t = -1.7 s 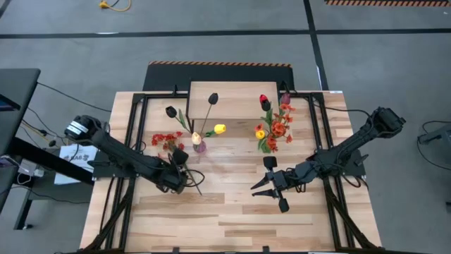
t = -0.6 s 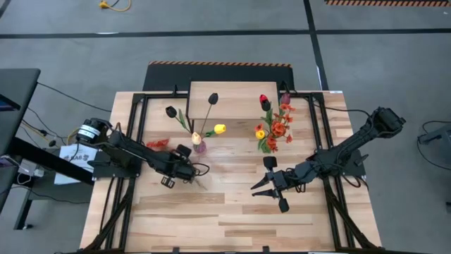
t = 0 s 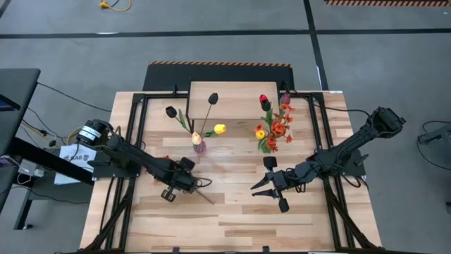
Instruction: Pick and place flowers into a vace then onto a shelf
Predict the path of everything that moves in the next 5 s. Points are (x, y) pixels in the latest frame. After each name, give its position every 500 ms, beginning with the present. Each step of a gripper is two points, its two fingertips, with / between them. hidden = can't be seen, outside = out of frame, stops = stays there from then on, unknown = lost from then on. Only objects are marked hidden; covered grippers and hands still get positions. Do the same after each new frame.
red flower bunch: (173, 173) (178, 186) (186, 200) (193, 202) (196, 186) (199, 170) (200, 164) (200, 164) (201, 160) (202, 159) (207, 163)
robot's left gripper: (183, 183)/(183, 183) (183, 192)/(183, 192) (193, 221)/(193, 221) (203, 232)/(203, 232) (202, 221)/(202, 221) (205, 199)/(205, 198) (205, 194)/(205, 193) (203, 192)/(203, 192) (205, 189)/(204, 188) (206, 186)/(206, 186) (208, 185)/(205, 185)
robot's right gripper: (252, 194)/(251, 189) (252, 193)/(250, 189) (252, 194)/(251, 189) (250, 193)/(249, 189) (245, 196)/(243, 191) (238, 197)/(236, 193) (217, 201)/(215, 195) (206, 200)/(202, 189) (203, 200)/(199, 190) (201, 194)/(201, 194) (201, 194)/(201, 194)

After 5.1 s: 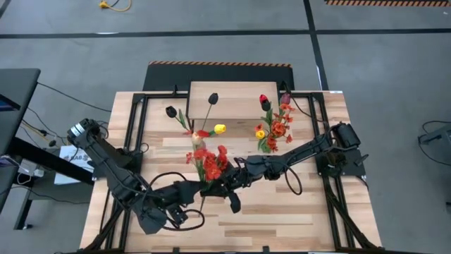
red flower bunch: (208, 164) (207, 167) (206, 169) (207, 170) (207, 170) (208, 168) (208, 176) (173, 183) (138, 189) (148, 189) (142, 234)
robot's left gripper: (208, 183)/(205, 184) (188, 183)/(189, 191) (177, 176)/(178, 191) (195, 172)/(197, 185) (207, 175)/(207, 189) (215, 177)/(215, 191) (214, 183)/(214, 184) (195, 183)/(195, 183) (164, 177)/(164, 177) (168, 192)/(168, 192) (167, 239)/(167, 239)
robot's right gripper: (201, 194)/(201, 194) (201, 194)/(201, 194) (201, 194)/(201, 194) (201, 194)/(201, 194) (201, 193)/(200, 193) (200, 191)/(200, 191) (200, 191)/(200, 189) (201, 194)/(199, 188) (202, 199)/(200, 192) (203, 201)/(201, 194) (209, 215)/(206, 208)

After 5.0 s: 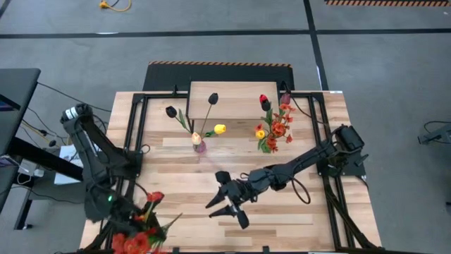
red flower bunch: (142, 234) (141, 195) (146, 161) (161, 129) (170, 115) (175, 110) (175, 109) (175, 101) (169, 98) (172, 110) (175, 114)
robot's left gripper: (167, 239)/(167, 239) (164, 205)/(164, 205) (171, 171)/(171, 171) (183, 138)/(183, 138) (190, 121)/(190, 121) (192, 120)/(192, 120) (193, 120)/(193, 120) (192, 111)/(192, 111) (186, 107)/(186, 107) (190, 116)/(190, 116) (192, 122)/(192, 122)
robot's right gripper: (209, 215)/(206, 208) (213, 224)/(210, 217) (210, 217)/(208, 209) (210, 215)/(207, 208) (210, 216)/(208, 208) (209, 214)/(207, 207) stops

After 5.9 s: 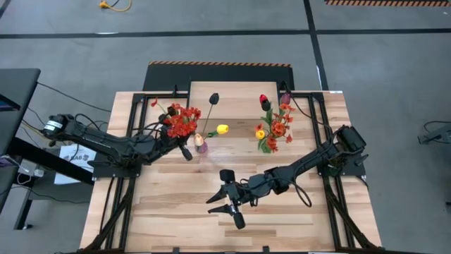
red flower bunch: (181, 121) (182, 126) (183, 128) (183, 127) (181, 124) (183, 126) (183, 125) (183, 125) (185, 123) (187, 123) (190, 123)

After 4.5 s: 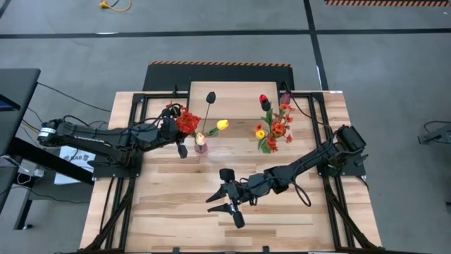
robot's left gripper: (197, 126)/(197, 126) (200, 127)/(200, 127) (199, 128)/(199, 128) (199, 127)/(199, 127) (201, 127)/(201, 128) (199, 127)/(200, 128) (202, 129)/(202, 130) (202, 128)/(202, 129) (197, 125)/(201, 133) (190, 123)/(194, 133) (186, 125)/(189, 135)

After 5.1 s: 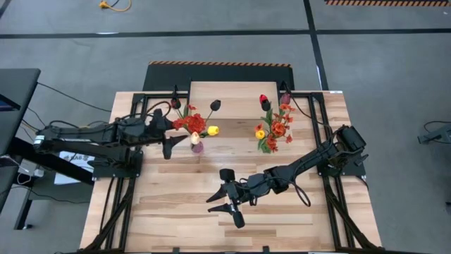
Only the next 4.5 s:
robot's left gripper: (185, 125)/(188, 135) (178, 126)/(180, 136) (169, 132)/(169, 142) (162, 153)/(157, 164) (164, 174)/(160, 182) (163, 178)/(159, 186) (163, 178)/(160, 186) (164, 177)/(161, 185) (165, 171)/(163, 179) (165, 158)/(165, 166)
robot's right gripper: (208, 210)/(207, 203) (208, 210)/(207, 203) (209, 210)/(207, 203) (208, 207)/(207, 200) (213, 210)/(214, 201) (250, 205)/(255, 198) (219, 218)/(220, 211) (257, 216)/(255, 214) (280, 178)/(279, 177) (274, 156)/(274, 156)

